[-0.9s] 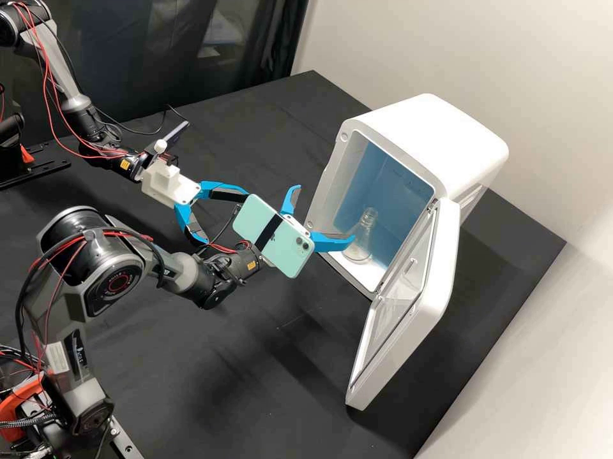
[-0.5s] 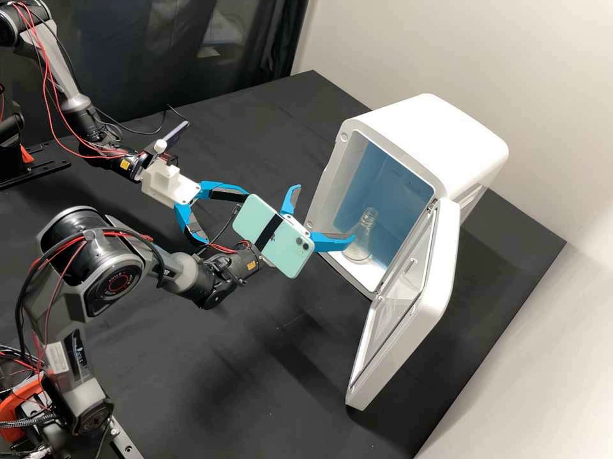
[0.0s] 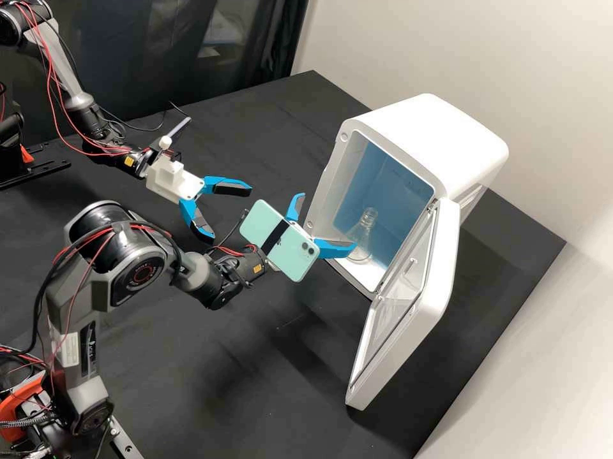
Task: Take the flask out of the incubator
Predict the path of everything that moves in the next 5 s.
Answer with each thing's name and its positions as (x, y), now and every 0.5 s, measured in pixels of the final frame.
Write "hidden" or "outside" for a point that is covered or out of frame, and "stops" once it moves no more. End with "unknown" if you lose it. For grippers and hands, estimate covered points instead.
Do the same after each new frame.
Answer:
robot's right gripper: (325, 240) (341, 237) (355, 244) (364, 251) (362, 238) (370, 238) (379, 247) (380, 249) (377, 250) stops

